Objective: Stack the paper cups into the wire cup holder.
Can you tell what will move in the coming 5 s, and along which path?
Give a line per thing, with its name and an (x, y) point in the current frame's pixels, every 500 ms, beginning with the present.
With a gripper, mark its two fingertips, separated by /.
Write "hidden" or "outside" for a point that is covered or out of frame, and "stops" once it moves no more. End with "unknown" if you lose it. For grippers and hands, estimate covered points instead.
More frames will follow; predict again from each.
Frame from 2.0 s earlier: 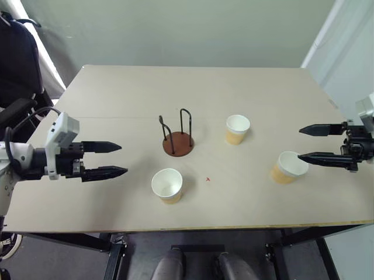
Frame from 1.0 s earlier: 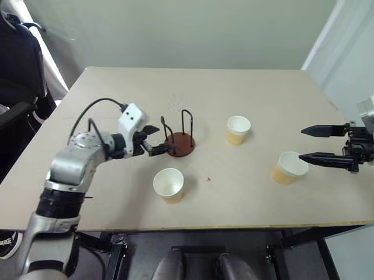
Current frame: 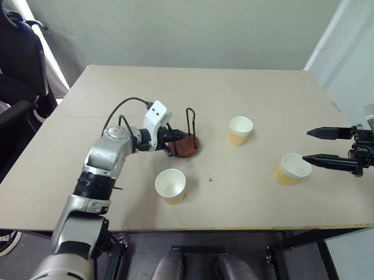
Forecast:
wire cup holder with round wooden base: (183, 137) (206, 155) (214, 167) (223, 176) (223, 176) (221, 176) (220, 176) (219, 176) stops
yellow and white paper cup: (292, 170) (294, 170) (294, 170) (294, 170) (294, 170) (293, 170) (291, 170) (288, 170) (254, 118) (232, 146) (219, 159)
left gripper: (185, 134)/(187, 135) (210, 153)/(212, 155) (218, 164)/(219, 167) (220, 166)/(227, 181) (199, 163)/(209, 187) (178, 155)/(185, 182) (157, 147)/(162, 177) (139, 139)/(143, 173) (137, 138)/(140, 171) (136, 145)/(140, 177) (134, 146)/(139, 178)
right gripper: (307, 133)/(302, 157) (308, 137)/(303, 162) (308, 136)/(303, 160) (309, 138)/(304, 162) (310, 136)/(304, 160) (301, 148)/(296, 168) (292, 160)/(287, 176) (285, 171)/(281, 178) (269, 118)/(257, 132) (241, 147)/(236, 159) (227, 155)/(232, 166)

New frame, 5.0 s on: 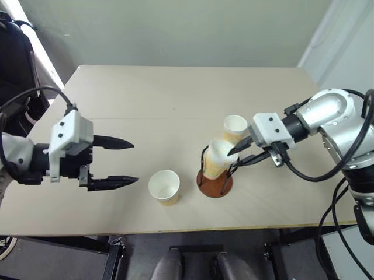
wire cup holder with round wooden base: (216, 176) (216, 176) (214, 174) (212, 174) (210, 174) (208, 175) (207, 175) (207, 175) (212, 175) stops
yellow and white paper cup: (219, 159) (214, 170) (214, 170) (212, 170) (210, 171) (208, 171) (208, 171) (208, 171) (212, 171) stops
yellow and white paper cup: (236, 129) (232, 129) (231, 128) (230, 130) (228, 134) (226, 139) (219, 146) (213, 156) (213, 167) stops
yellow and white paper cup: (165, 188) (162, 187) (161, 187) (160, 187) (158, 188) (156, 189) (155, 189) (155, 189) (159, 188) (160, 185) (161, 182)
left gripper: (134, 146)/(139, 178) (133, 146)/(138, 178) (125, 130)/(132, 166) (120, 127)/(129, 163) (119, 131)/(127, 168) (118, 136)/(126, 172) (120, 138)/(129, 173) (119, 142)/(128, 176) (130, 157)/(134, 192) (140, 166)/(144, 192) (150, 175)/(154, 191)
right gripper: (227, 155)/(232, 166) (242, 104)/(245, 129) (237, 117)/(241, 139) (235, 126)/(238, 145) (238, 133)/(238, 148) (241, 140)/(238, 151) (233, 148)/(231, 158) (223, 152)/(228, 162) (238, 125)/(253, 160) (247, 124)/(258, 164) (255, 123)/(263, 167)

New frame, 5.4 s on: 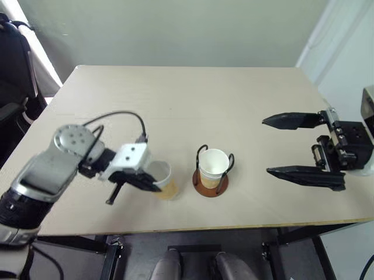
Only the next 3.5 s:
wire cup holder with round wooden base: (212, 175) (216, 175) (220, 175) (222, 176) (220, 174) (219, 173) stops
yellow and white paper cup: (212, 171) (217, 171) (221, 172) (223, 172) (220, 170) (220, 170) stops
yellow and white paper cup: (213, 167) (218, 167) (222, 167) (224, 167) (221, 166) (221, 166) stops
yellow and white paper cup: (161, 180) (183, 153) (205, 150) (222, 146) (224, 151) (222, 159) (222, 161) (219, 161)
left gripper: (157, 181)/(162, 190) (178, 155)/(182, 165) (199, 153)/(202, 163) (216, 151)/(218, 160) (220, 151)/(216, 163) (231, 124)/(216, 152) (153, 132)/(154, 156) (123, 139)/(135, 158)
right gripper: (262, 122)/(266, 170) (273, 131)/(274, 174) (286, 144)/(283, 184) (304, 156)/(297, 193) (312, 154)/(303, 192) (309, 150)/(301, 187) (314, 148)/(308, 178) (318, 141)/(310, 167)

